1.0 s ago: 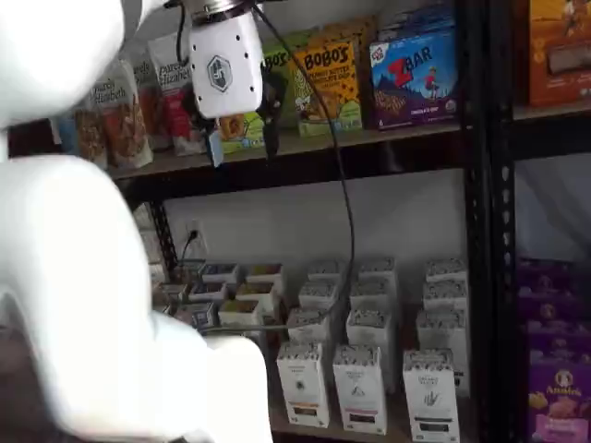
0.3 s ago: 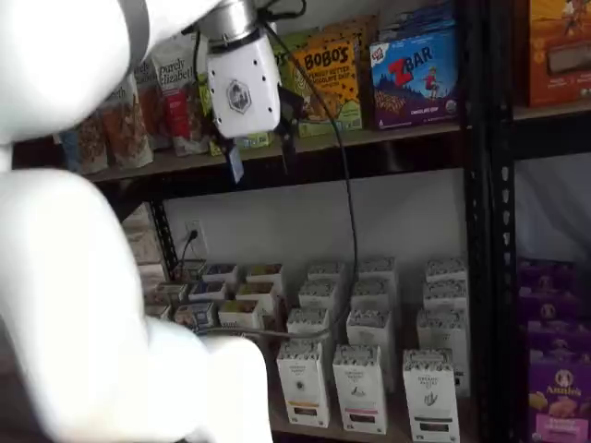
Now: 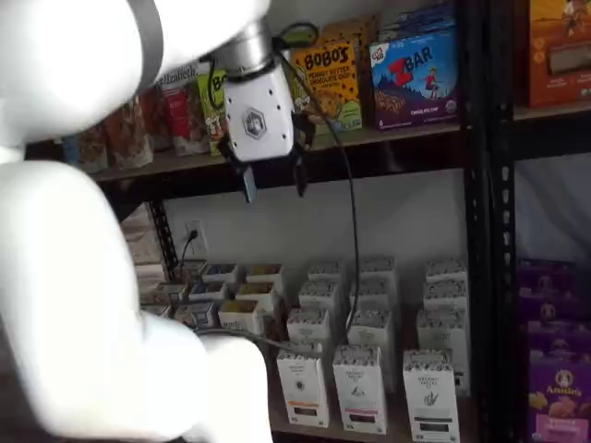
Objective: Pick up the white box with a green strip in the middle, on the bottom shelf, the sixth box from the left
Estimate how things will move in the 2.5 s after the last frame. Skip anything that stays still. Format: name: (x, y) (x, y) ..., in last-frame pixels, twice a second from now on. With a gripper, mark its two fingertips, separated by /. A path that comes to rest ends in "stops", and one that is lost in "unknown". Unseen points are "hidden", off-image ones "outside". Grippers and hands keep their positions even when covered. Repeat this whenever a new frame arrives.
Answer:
gripper: (254, 194)/(301, 189) (279, 241)/(323, 238) (292, 277)/(334, 276) (305, 320)/(345, 319) (316, 345)/(355, 344) (321, 349)/(359, 350)

